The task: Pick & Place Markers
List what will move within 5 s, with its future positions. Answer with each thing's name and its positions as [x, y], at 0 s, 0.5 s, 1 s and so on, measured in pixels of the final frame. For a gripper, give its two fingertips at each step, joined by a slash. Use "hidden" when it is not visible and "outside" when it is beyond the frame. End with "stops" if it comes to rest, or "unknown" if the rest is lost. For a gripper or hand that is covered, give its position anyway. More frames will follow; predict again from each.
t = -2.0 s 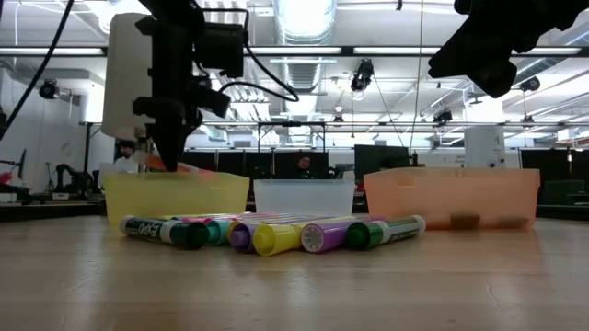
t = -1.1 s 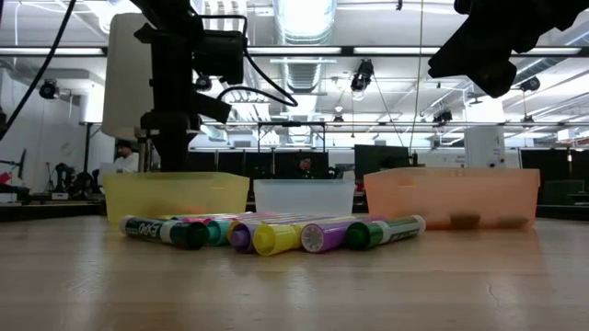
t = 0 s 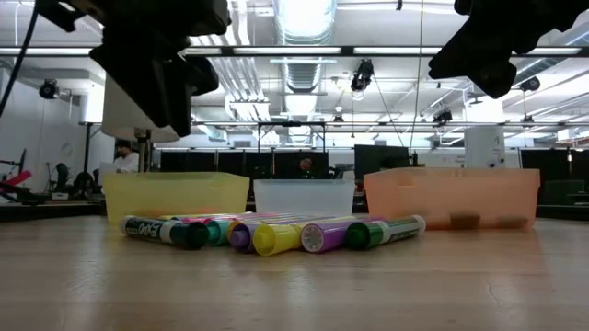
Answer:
dark green Expo marker: [164, 231] [164, 231] [171, 231] [183, 194] [195, 121] [199, 95] hidden hidden hidden hidden hidden
teal highlighter: [247, 229] [247, 229] [258, 229] [283, 225] stops
pink highlighter: [228, 226] [228, 226] [236, 226] [257, 223] stops
blue highlighter: [214, 225] [214, 225] [219, 225] [229, 223] stops
robot's left gripper: [184, 127]/[168, 120] [164, 184]/[143, 183] [150, 227]/[130, 230] [150, 191]/[144, 191] [165, 123]/[160, 122] [173, 96]/[171, 96] [168, 123]/[167, 123] [164, 159]/[163, 160] [175, 160]/[177, 163] [159, 138]/[156, 130] [168, 48]/[168, 48]
robot's right gripper: [430, 70]/[430, 76] [430, 70]/[430, 76] [431, 75]/[431, 80] [431, 75]/[431, 81] [430, 72]/[429, 78] [429, 72]/[429, 78] [429, 71]/[429, 77] [429, 71]/[429, 77] [429, 74]/[429, 80] [432, 83]/[432, 88] [427, 60]/[425, 66]

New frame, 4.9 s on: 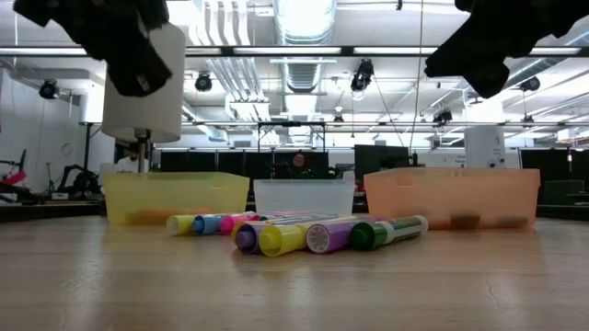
magenta highlighter: [346, 234] [346, 234] [346, 234] [346, 234] [346, 234] [346, 234] [346, 234] [346, 234] [345, 234] [336, 231] [307, 186]
yellow Sharpie highlighter: [306, 235] [306, 235] [306, 235] [306, 235] [306, 235] [306, 235] [306, 235] [306, 235] [302, 235] [284, 233] [276, 231]
purple Sharpie highlighter: [283, 234] [283, 234] [283, 234] [283, 234] [283, 234] [283, 234] [283, 234] [283, 234] [280, 233] [269, 230] [264, 228]
bright green Expo marker: [388, 233] [388, 233] [388, 233] [388, 233] [388, 233] [388, 233] [388, 233] [388, 233] [403, 233] [417, 234] [418, 234]
amber highlighter: [272, 229] [272, 229] [272, 229] [272, 229] [272, 229] [272, 229] [272, 229] [272, 229] [271, 229] [263, 227] [257, 225]
pink highlighter: [260, 223] [260, 223] [260, 223] [260, 223] [260, 223] [260, 223] [260, 223] [260, 223] [260, 223] [252, 222] [244, 221]
blue highlighter: [232, 223] [232, 223] [232, 223] [232, 223] [232, 223] [232, 223] [232, 223] [232, 223] [232, 223] [225, 223] [217, 222]
yellow highlighter with pale end: [206, 223] [206, 223] [206, 223] [206, 223] [206, 223] [206, 223] [206, 223] [206, 223] [206, 223] [198, 223] [191, 222]
robot's left gripper: [168, 68]/[168, 67] [145, 26]/[145, 26] [128, 11]/[128, 11] [120, 22]/[120, 22] [117, 92]/[117, 91] stops
robot's right gripper: [426, 68]/[425, 74] [425, 54]/[421, 60] [402, 54]/[399, 60] [379, 65]/[377, 69] [384, 70]/[381, 73] [355, 72]/[352, 76] [356, 139]/[342, 145] [388, 199]/[371, 199] [385, 231]/[366, 228] [382, 240]/[374, 238] [347, 199]/[341, 199]

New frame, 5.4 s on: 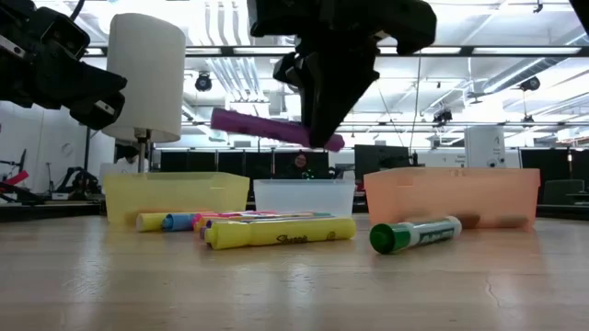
magenta highlighter: [276, 129] [281, 119] [290, 128] [295, 144] [294, 156] hidden hidden hidden hidden hidden hidden
robot's right gripper: [316, 146]/[312, 146] [307, 128]/[305, 127] [311, 134]/[312, 131] [304, 149]/[305, 147] [309, 171]/[311, 170] [306, 176]/[310, 174] [300, 169]/[306, 167] [277, 149]/[281, 148] [259, 135]/[260, 134] [264, 116]/[259, 121] [295, 135]/[287, 141]

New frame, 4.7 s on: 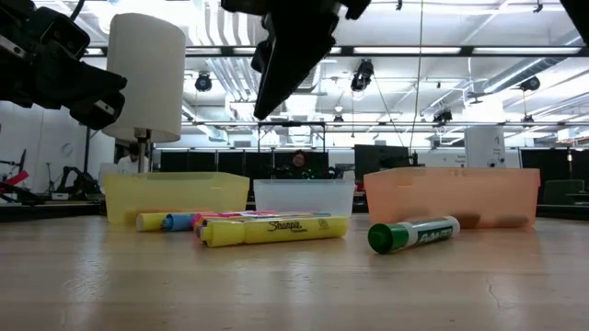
yellow Sharpie highlighter: [273, 231] [275, 231] [275, 231] [275, 231] [274, 231] [275, 231] [282, 233] [263, 185] [263, 132] [276, 128] [288, 141]
robot's right gripper: [266, 107]/[261, 114] [306, 155]/[298, 159] [307, 169]/[300, 171] [313, 186]/[305, 187] [316, 211]/[301, 209] [318, 230]/[305, 225] [325, 245]/[316, 241] [302, 199]/[297, 198] [290, 132]/[288, 131] [301, 130]/[299, 129] [304, 142]/[304, 139]

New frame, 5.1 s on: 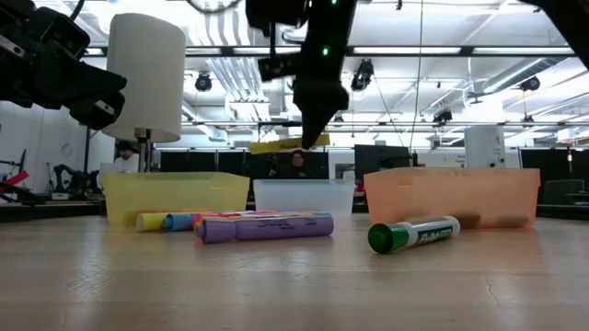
yellow Sharpie highlighter: [290, 144] [293, 154] [289, 158] hidden hidden hidden hidden hidden hidden hidden hidden
purple Sharpie highlighter: [265, 228] [265, 228] [265, 228] [265, 228] [265, 228] [265, 228] [265, 228] [265, 228] [266, 224] [269, 217] [270, 205]
robot's right gripper: [306, 146]/[306, 144] [306, 159]/[307, 158] [296, 160]/[299, 159] [293, 161]/[301, 158] [278, 142]/[284, 140] [263, 128]/[266, 127] [266, 113]/[260, 120] [285, 173]/[278, 176] [303, 223]/[295, 220] [310, 238]/[307, 237] [298, 207]/[296, 207]

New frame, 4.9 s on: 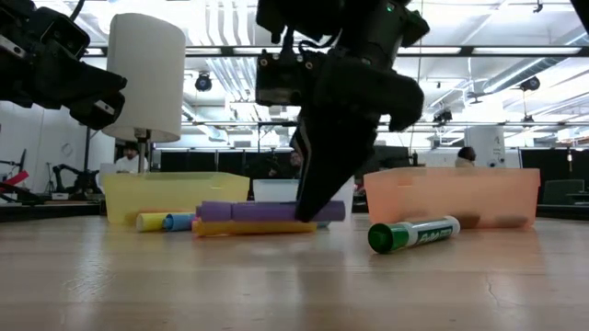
purple Sharpie highlighter: [271, 211] [270, 180] [299, 143] [307, 144] [307, 147] [301, 158] [297, 195] hidden hidden hidden hidden
robot's right gripper: [301, 217]/[299, 217] [299, 185]/[298, 185] [322, 146]/[321, 144] [325, 143]/[325, 139] [325, 147]/[326, 143] [312, 162]/[313, 161] [306, 170]/[311, 168] [293, 166]/[295, 162] [261, 146]/[259, 146] [258, 160]/[255, 162] [273, 210]/[269, 210]

